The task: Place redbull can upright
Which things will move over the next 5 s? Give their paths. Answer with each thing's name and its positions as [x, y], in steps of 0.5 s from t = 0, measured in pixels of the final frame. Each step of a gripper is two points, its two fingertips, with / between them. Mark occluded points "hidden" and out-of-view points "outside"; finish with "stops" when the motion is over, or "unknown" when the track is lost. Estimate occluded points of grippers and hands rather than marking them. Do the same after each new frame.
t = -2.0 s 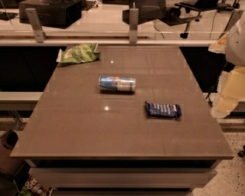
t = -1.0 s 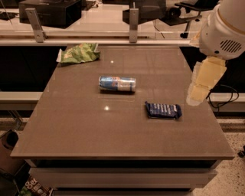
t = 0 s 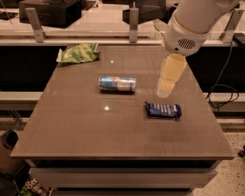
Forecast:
robot gripper: [162, 95]/[163, 45] [155, 90]/[155, 43] [147, 85]/[148, 42] [140, 82]/[141, 42] [135, 82]/[136, 45] [129, 83]/[130, 47] [123, 85]/[125, 51] [120, 88]/[121, 55] [115, 92]/[117, 59] [112, 95]/[114, 62] [113, 96]/[114, 64]

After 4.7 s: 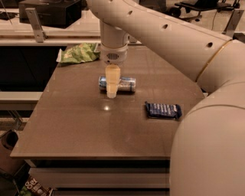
blue and silver Red Bull can: [117, 84] [117, 84] [117, 84] [117, 83] [116, 82] [118, 79] [120, 76] [125, 69] [127, 60] [126, 58] [124, 55]
robot gripper: [111, 96]/[113, 63] [114, 96]/[115, 64] [115, 95]/[115, 67] [115, 92]/[115, 71] [115, 89]/[116, 75] [117, 87]/[118, 72] [119, 84]/[120, 69] [123, 76]/[125, 62] [126, 68]/[127, 54] [124, 65]/[125, 51] [122, 62]/[122, 49]

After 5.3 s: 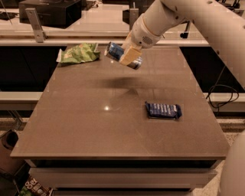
blue and silver Red Bull can: [123, 56] [124, 57] [126, 54] [125, 52] [123, 53] [121, 56] [119, 60] [117, 61] [116, 61] [117, 62] [118, 64]
robot gripper: [121, 63]/[121, 50] [122, 64]/[122, 51] [123, 61]/[123, 48] [123, 59]/[123, 46] [121, 60]/[121, 47] [119, 63]/[119, 50] [116, 67]/[117, 53] [114, 69]/[115, 55] [114, 68]/[115, 54] [114, 69]/[116, 56] [115, 71]/[116, 57]

